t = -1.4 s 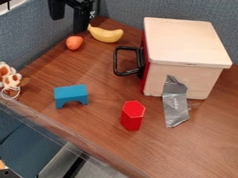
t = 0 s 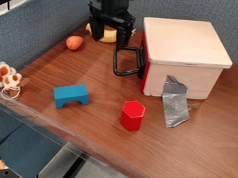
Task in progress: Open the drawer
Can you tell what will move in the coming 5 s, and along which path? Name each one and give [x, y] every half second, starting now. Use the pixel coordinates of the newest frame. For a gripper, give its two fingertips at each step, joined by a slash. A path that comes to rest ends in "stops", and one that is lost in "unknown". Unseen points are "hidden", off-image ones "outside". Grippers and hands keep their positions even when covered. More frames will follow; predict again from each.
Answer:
wooden drawer with red front: [164, 62] [164, 62] [164, 62] [164, 62] [164, 62] [162, 61] [158, 61] [150, 60] [141, 60] [135, 59] [128, 59]
black robot gripper: [97, 40]/[121, 46] [94, 50]/[118, 57] [94, 58]/[117, 65] [99, 61]/[122, 67] [99, 65]/[122, 71] [107, 67]/[118, 69] [105, 67]/[113, 69] [97, 64]/[105, 66] [89, 62]/[97, 63] [82, 61]/[91, 62] [76, 61]/[84, 63]

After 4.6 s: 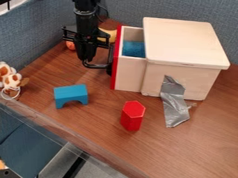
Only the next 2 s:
wooden drawer with red front: [134, 59] [127, 59] [122, 58] [120, 58] [120, 58]
black robot gripper: [81, 61]/[90, 62] [74, 62]/[82, 63] [70, 60]/[78, 61] [68, 56]/[76, 58] [68, 56]/[76, 58]

